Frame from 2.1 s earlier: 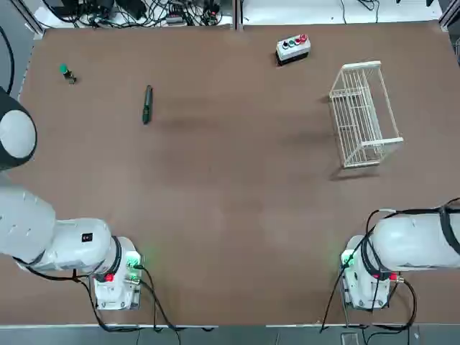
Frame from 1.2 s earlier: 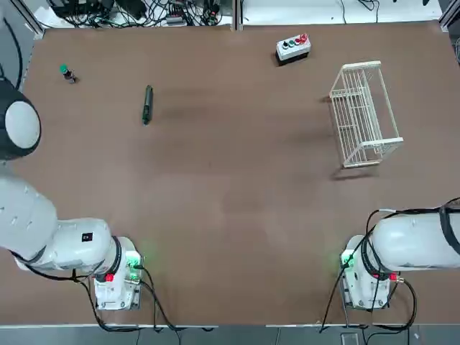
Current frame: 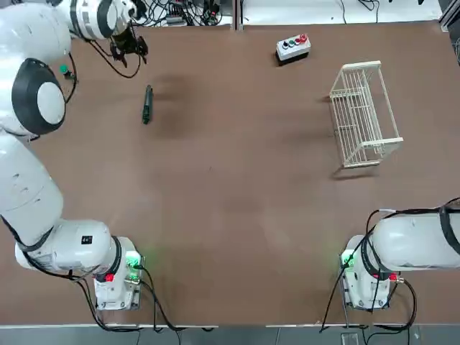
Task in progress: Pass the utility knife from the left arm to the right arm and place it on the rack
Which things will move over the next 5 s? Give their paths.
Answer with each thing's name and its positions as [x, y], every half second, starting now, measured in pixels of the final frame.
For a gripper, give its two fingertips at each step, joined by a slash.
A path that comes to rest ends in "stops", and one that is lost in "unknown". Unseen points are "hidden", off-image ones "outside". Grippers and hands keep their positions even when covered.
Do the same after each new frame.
dark green utility knife: [147, 105] [147, 105] [147, 105] [147, 105] [147, 104] [141, 83] [152, 53] [185, 28] [217, 32] [230, 32] [235, 34]
left gripper: [126, 67]/[146, 63] [134, 84]/[151, 80] [140, 98]/[155, 96] [143, 101]/[152, 100] [144, 101]/[151, 99] [137, 78]/[145, 77] [147, 50]/[154, 45] [178, 34]/[181, 23] [208, 41]/[210, 27] [221, 42]/[222, 28] [227, 45]/[228, 30]
right gripper: [390, 1]/[420, 4] [387, 2]/[416, 5] [384, 2]/[413, 5] [382, 2]/[412, 5] [382, 2]/[411, 5] [378, 4]/[408, 5] [369, 9]/[393, 7] [340, 24]/[341, 9] [304, 30]/[308, 15] [264, 45]/[269, 26] [244, 49]/[248, 28]

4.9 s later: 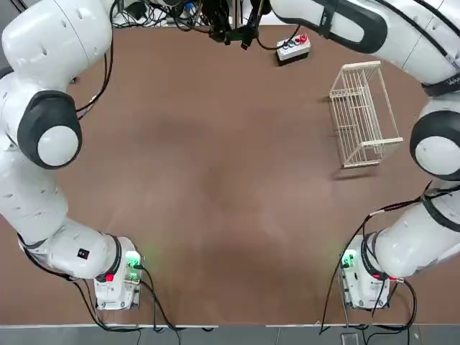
dark green utility knife: [235, 34] [236, 35] [238, 36] [238, 35] [237, 34] [239, 33] [248, 27] [277, 25] [341, 32] [360, 68] [365, 80]
left gripper: [227, 45]/[228, 30] [228, 46]/[228, 31] [228, 47]/[229, 32] [228, 46]/[229, 32] [227, 45]/[229, 31] [227, 44]/[229, 28] [217, 36]/[223, 14] [185, 13]/[195, 2] outside outside outside
right gripper: [244, 49]/[249, 28] [242, 49]/[246, 29] [240, 50]/[243, 31] [240, 48]/[242, 31] [240, 47]/[242, 30] [241, 45]/[244, 29] [249, 39]/[252, 23] [276, 36]/[278, 21] [336, 41]/[341, 28] [354, 74]/[360, 64] [359, 86]/[365, 77]

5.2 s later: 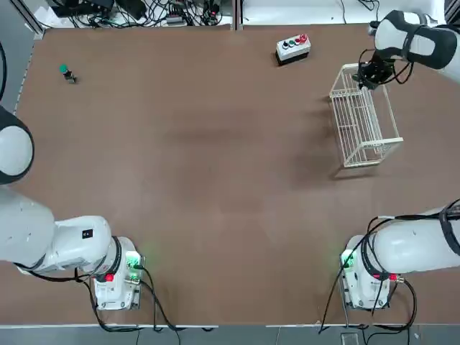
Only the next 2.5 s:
dark green utility knife: [365, 82] [362, 90] [360, 94] stops
right gripper: [360, 88]/[365, 79] [359, 92]/[365, 88] [357, 94]/[366, 94] [363, 71]/[382, 72] [385, 32]/[411, 34] [402, 8]/[432, 8]

